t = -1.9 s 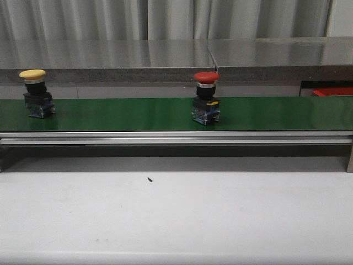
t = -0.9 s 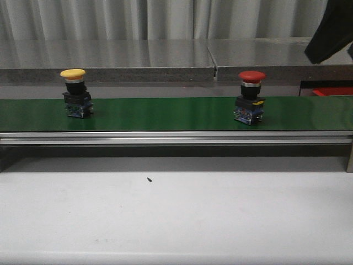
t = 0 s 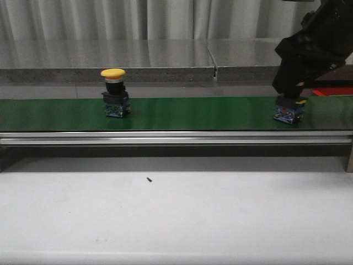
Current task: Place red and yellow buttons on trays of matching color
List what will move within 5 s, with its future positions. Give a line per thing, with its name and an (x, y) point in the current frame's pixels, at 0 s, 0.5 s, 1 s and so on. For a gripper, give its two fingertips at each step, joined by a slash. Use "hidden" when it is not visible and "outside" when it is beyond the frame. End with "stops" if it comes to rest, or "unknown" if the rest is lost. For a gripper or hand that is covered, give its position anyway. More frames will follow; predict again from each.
red push button: (291, 98) (351, 50) hidden hidden hidden hidden hidden hidden hidden hidden hidden
yellow push button: (116, 93) (138, 93) (158, 93) (178, 92) (200, 92) (220, 92) (242, 92) (265, 92) (287, 91) (308, 91) (320, 91)
robot's right gripper: (287, 91)/(303, 88) outside outside outside outside outside outside outside (325, 71)/(351, 64) (304, 86)/(329, 80) (316, 82)/(332, 81)

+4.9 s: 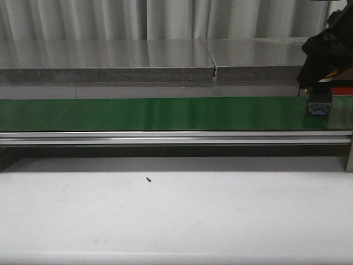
robot's right gripper: (311, 85)/(327, 83) outside outside outside outside outside outside outside outside outside outside

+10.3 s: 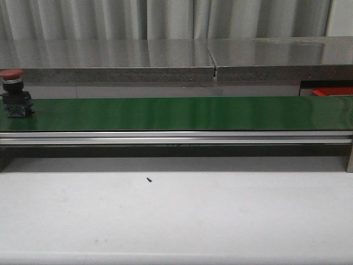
red push button: (16, 93) (38, 93) (59, 93) (81, 93) (104, 92) (125, 92) (146, 92) (167, 92) (188, 92) (209, 92) (231, 92)
yellow push button: hidden hidden hidden hidden hidden hidden (1, 99) (8, 94) (27, 94) (48, 94) (68, 94)

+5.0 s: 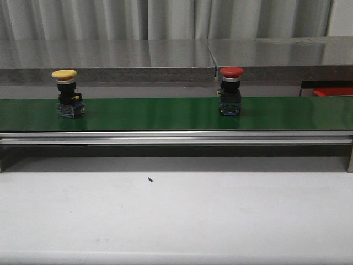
red push button: (231, 92) (253, 91) (274, 91) (287, 91) hidden hidden hidden hidden hidden hidden hidden
yellow push button: (68, 94) (90, 93) (111, 93) (133, 93) (155, 93) (177, 93) (199, 92) (219, 92) (241, 92) (262, 92) (286, 91)
robot's right gripper: outside (310, 55)/(342, 53) (278, 81)/(306, 77) (288, 83)/(305, 81) outside outside outside outside outside outside (333, 76)/outside

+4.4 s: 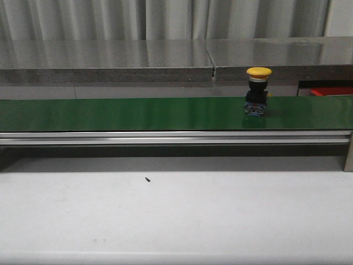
yellow push button: (258, 92) (281, 91) (304, 91) (324, 88) hidden hidden hidden hidden hidden hidden hidden
robot's right gripper: outside (346, 75)/outside (318, 83)/(338, 78) (316, 92)/(330, 89) outside outside outside outside outside outside outside

